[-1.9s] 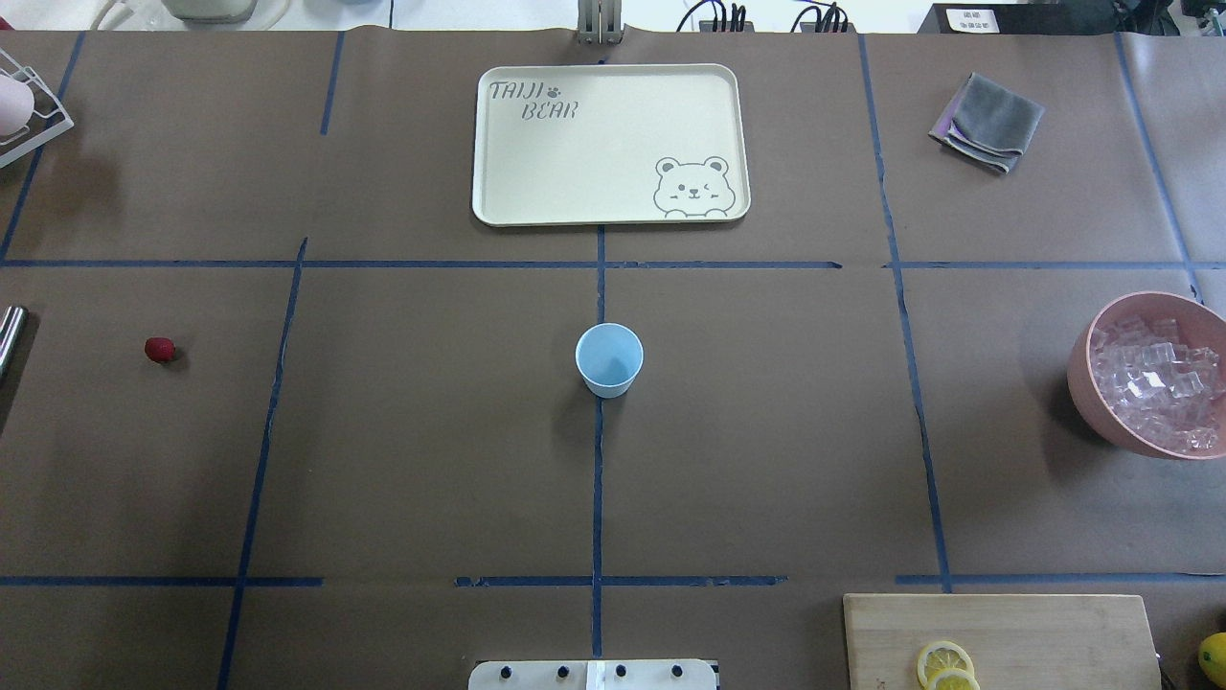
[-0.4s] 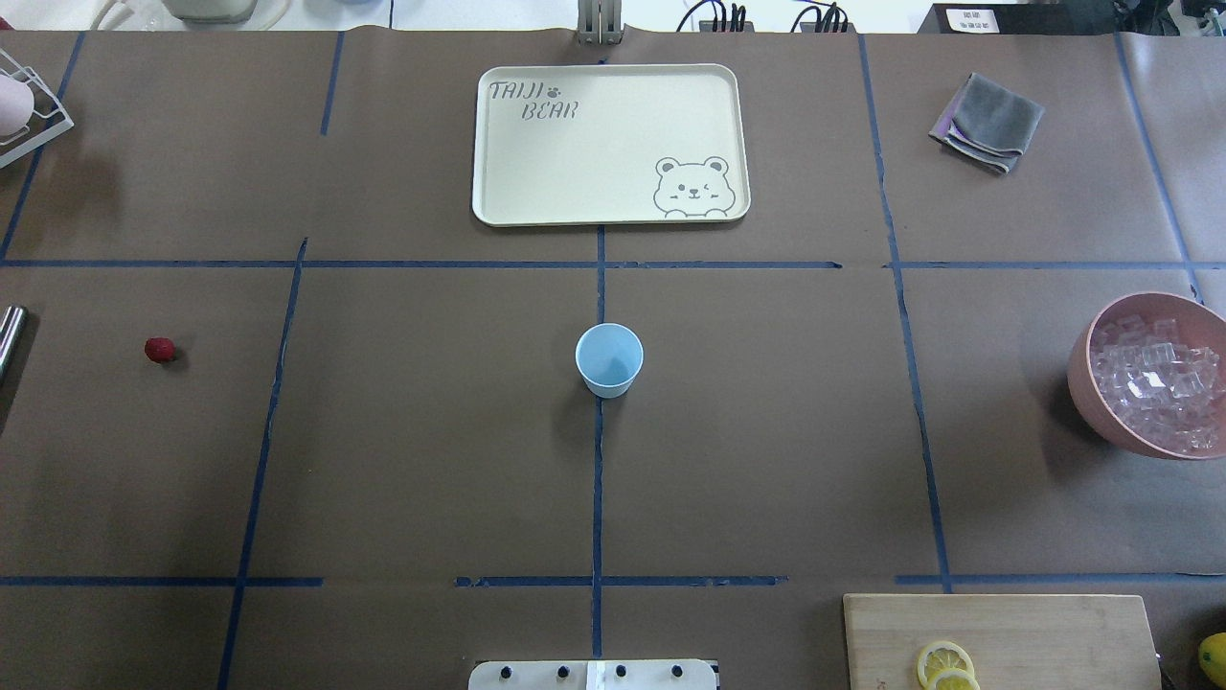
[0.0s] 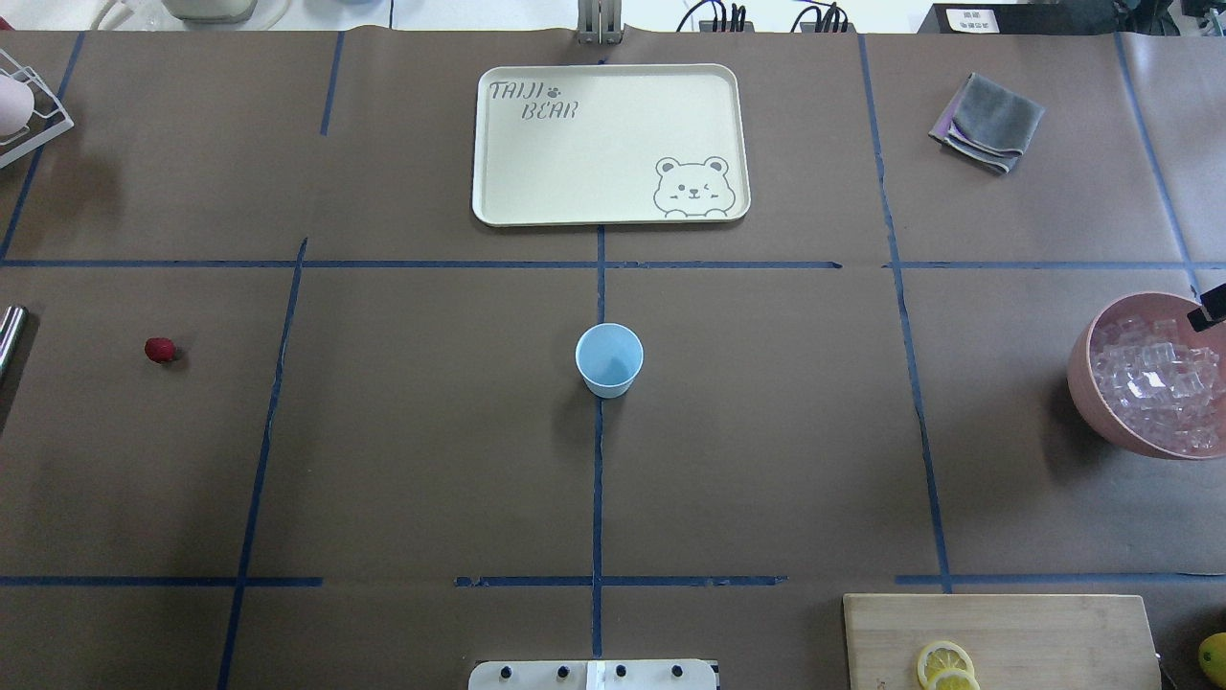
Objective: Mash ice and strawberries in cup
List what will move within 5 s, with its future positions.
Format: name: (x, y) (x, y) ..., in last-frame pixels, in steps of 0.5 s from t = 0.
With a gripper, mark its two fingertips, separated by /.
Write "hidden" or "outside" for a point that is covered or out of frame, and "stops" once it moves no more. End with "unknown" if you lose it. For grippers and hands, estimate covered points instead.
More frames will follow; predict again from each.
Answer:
clear ice cube: (1140, 357) (1140, 357) (1140, 357) (1140, 357) (1138, 344) (1130, 314) (993, 262) (761, 280) (617, 333) hidden (611, 364)
robot's right gripper: (1202, 324)/outside (1155, 335)/outside (1130, 345)/(1201, 340) (1133, 354)/(1192, 350) (1147, 359)/(1171, 358) (1134, 319)/(1151, 317) (1041, 239)/(1059, 240) (760, 272)/(778, 280) (603, 330)/(620, 338) (590, 341)/(607, 348) (587, 338)/(641, 363)

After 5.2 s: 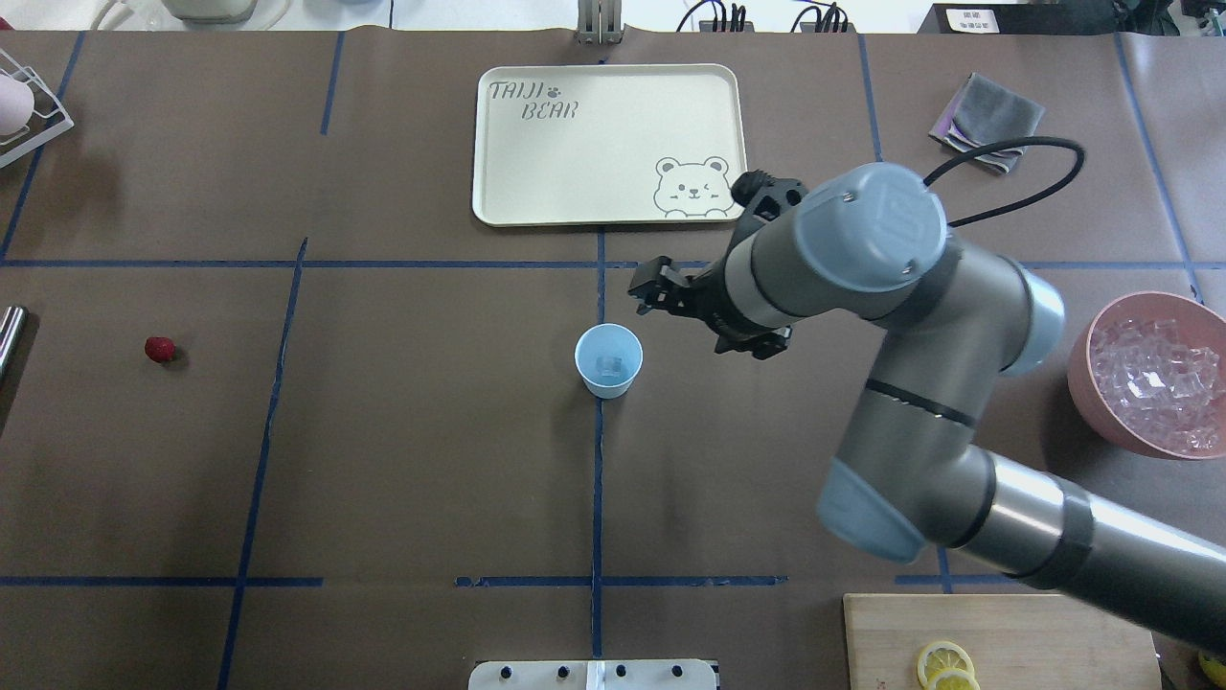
clear ice cube: (1126, 393) (1126, 393) (1126, 393) (1126, 393) (1126, 393) (1126, 393) (1126, 393) (1126, 393) (1114, 383) (1051, 340) (858, 310)
robot's right gripper: (634, 315)/(699, 347) (911, 269)/(984, 294) (1103, 328)/(1178, 326) (1131, 362)/(1200, 348) (1118, 377)/(1180, 355) (1120, 389)/(1178, 366) (1120, 396)/(1172, 374) (1123, 396)/(1161, 380) (1127, 387)/(1143, 380) (1049, 334)/(1066, 329) (834, 306)/(853, 309)

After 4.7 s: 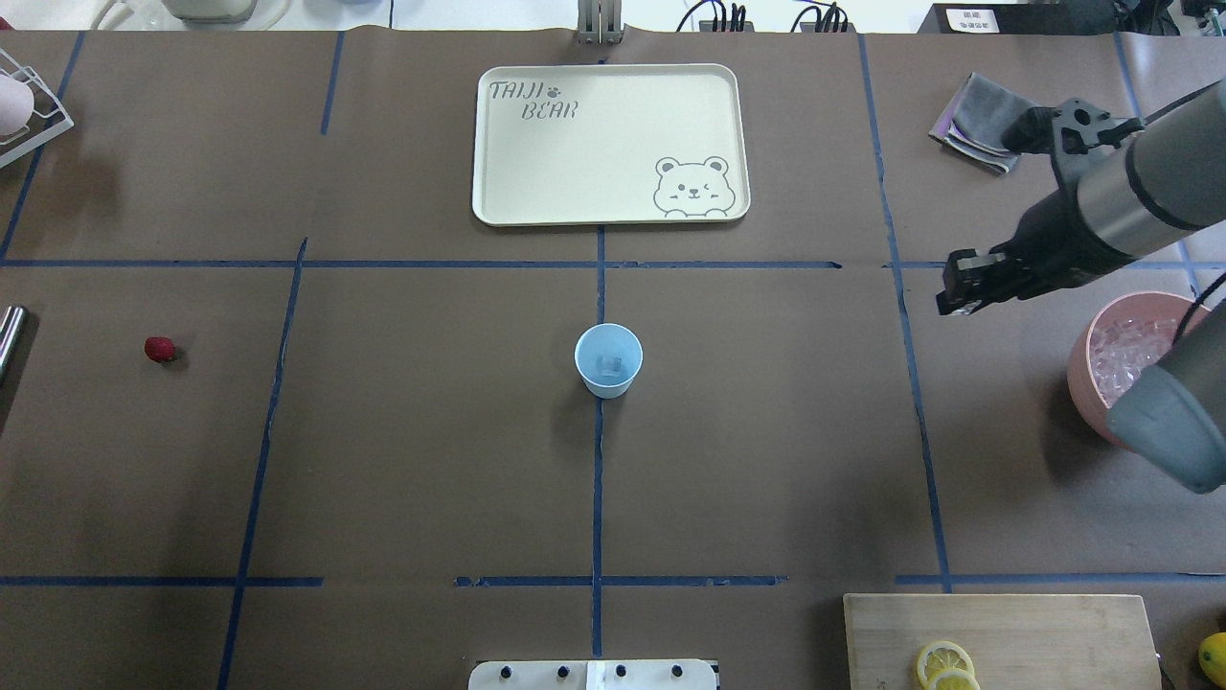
clear ice cube: (952, 310) (768, 310) (637, 332) (607, 357) stops
robot's right gripper: (955, 309)/(974, 308) (726, 307)/(745, 312) (608, 327)/(625, 333) (593, 344)/(621, 353) (620, 308)/(691, 335) (918, 285)/(988, 302) (1130, 336)/(1203, 340) (1168, 355)/outside (1139, 370)/(1211, 379) (1141, 384)/(1208, 395) (1160, 395)/(1197, 401)

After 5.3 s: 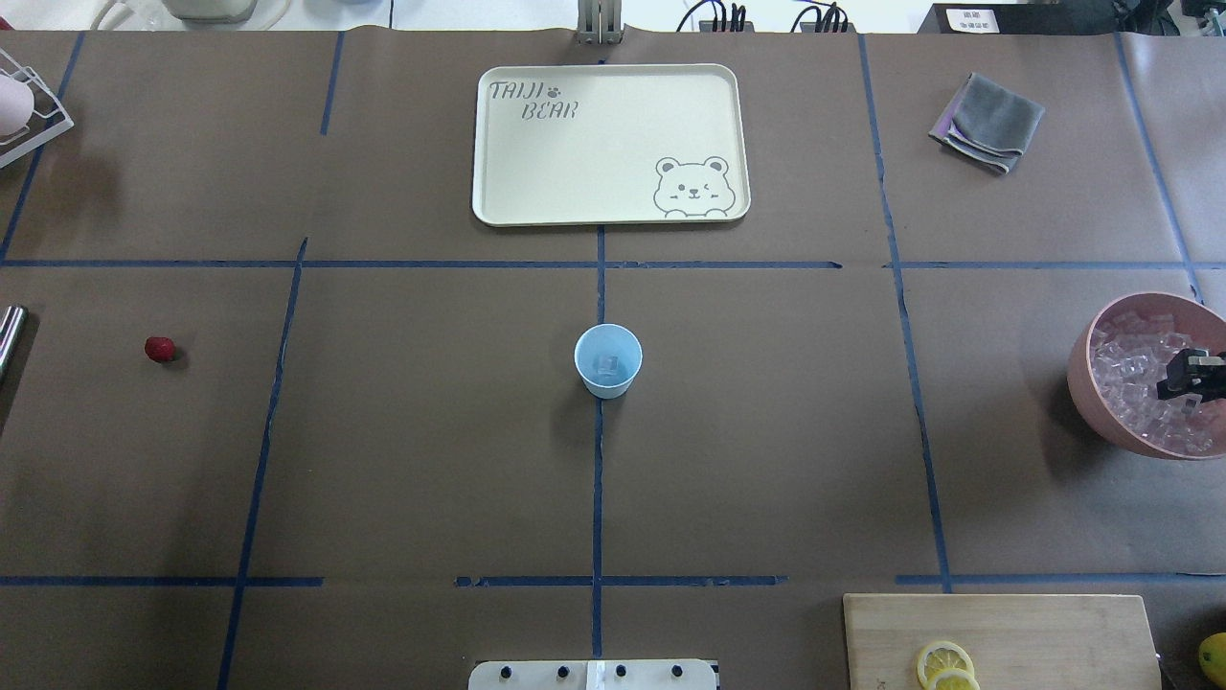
clear ice cube: (1174, 393) (1183, 380) (1163, 348) (1022, 287) (846, 276) (710, 308) (638, 340) (616, 351) (611, 367) stops
robot's left gripper: outside outside outside outside outside outside outside outside outside outside outside/(30, 347)
robot's right gripper: (1166, 393)/(1192, 397) (1180, 378)/(1207, 382) (1166, 343)/(1192, 348) (1027, 274)/(1053, 283) (783, 265)/(809, 279) (652, 318)/(677, 333) (613, 340)/(637, 353) (611, 336)/(635, 349) (609, 340)/(639, 355) (614, 310)/(684, 346) (819, 293)/(898, 317)

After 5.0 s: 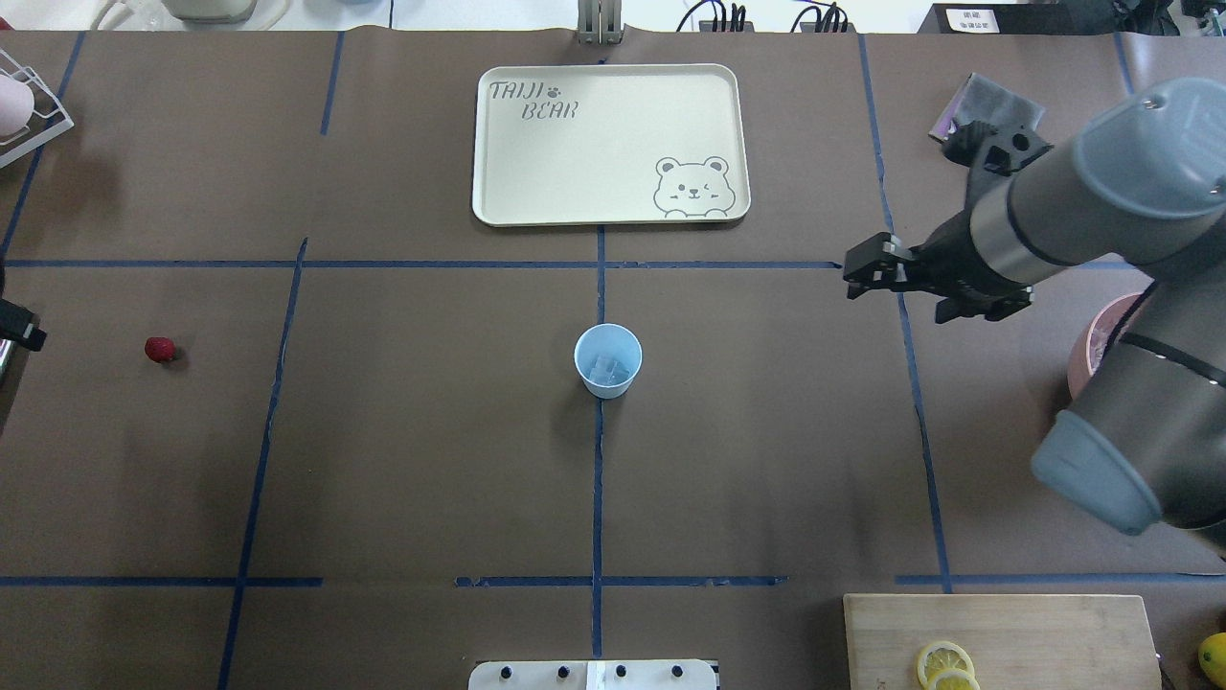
red strawberry: (161, 349) (161, 349) (161, 349) (161, 349) (161, 349) (170, 342) (210, 318) (343, 307) (511, 329) (575, 342) (598, 356)
robot's left gripper: outside/(40, 348) (85, 351)/(151, 362) (124, 351)/(189, 364) (136, 350)/(194, 362) (135, 346)/(192, 357) (147, 348)/(186, 356) (200, 320)/(222, 324) (327, 299)/(348, 298) (506, 334)/(529, 329) (580, 332)/(603, 327) (583, 334)/(610, 329)
robot's right gripper: (833, 292)/(913, 315) (987, 287)/(1071, 292) (1018, 296)/(1103, 297) (1019, 296)/(1103, 296) (1018, 295)/(1103, 295) (1018, 294)/(1103, 294) (1019, 294)/(1104, 294) (1045, 289)/(1130, 285) (1067, 285)/(1151, 278) stops

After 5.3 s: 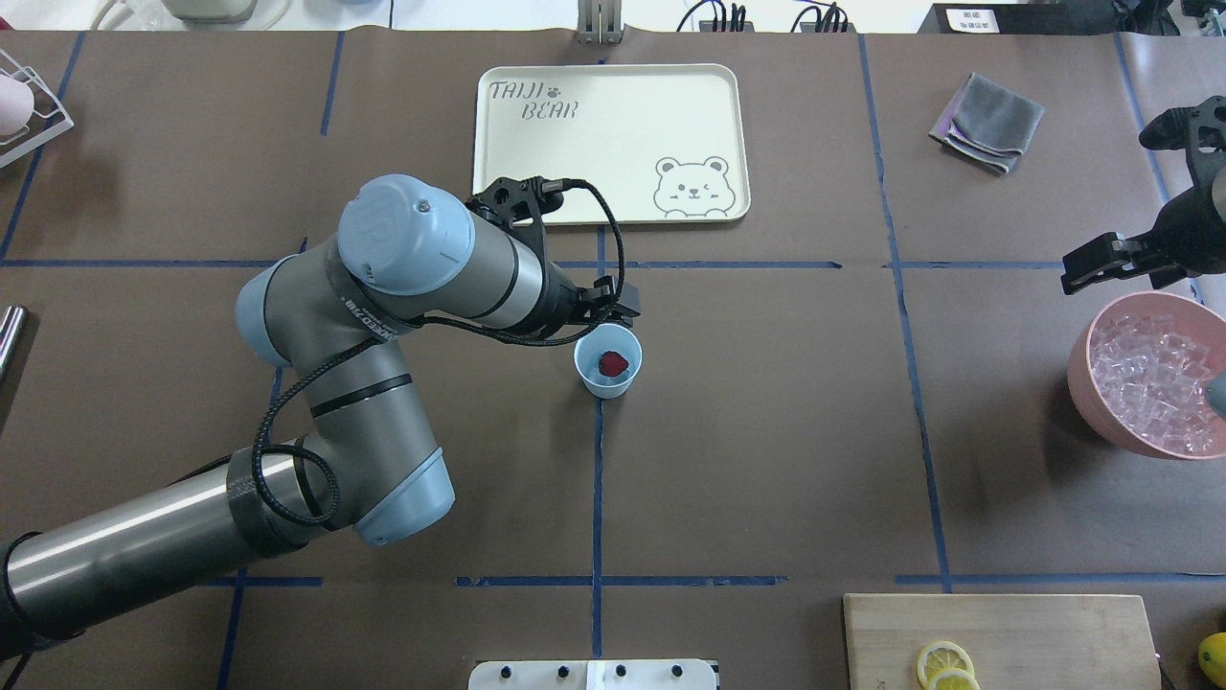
steel muddler with black tip: (0, 368) (0, 368) (0, 368) (0, 368) (0, 368) (0, 368) (0, 368) (39, 352) (164, 318) (373, 310) (582, 301)
robot's left gripper: (555, 336)/(622, 323) (403, 334)/(471, 325) (158, 306)/(226, 316) outside/(27, 302) outside outside/(26, 344) outside/(45, 358) (35, 352)/(56, 353) (177, 284)/(193, 287) (455, 305)/(471, 313) (603, 265)/(620, 280)
robot's right gripper: (1068, 287)/(1151, 281) (1078, 281)/(1162, 275) (1088, 279)/(1173, 273) (1118, 276)/(1201, 271) (1125, 276)/(1207, 271) (1126, 277)/(1208, 272) (1126, 278)/(1209, 273) (1126, 279)/(1208, 274) (1125, 279)/(1208, 274) (1123, 276)/(1205, 271) (1128, 269)/(1210, 264)

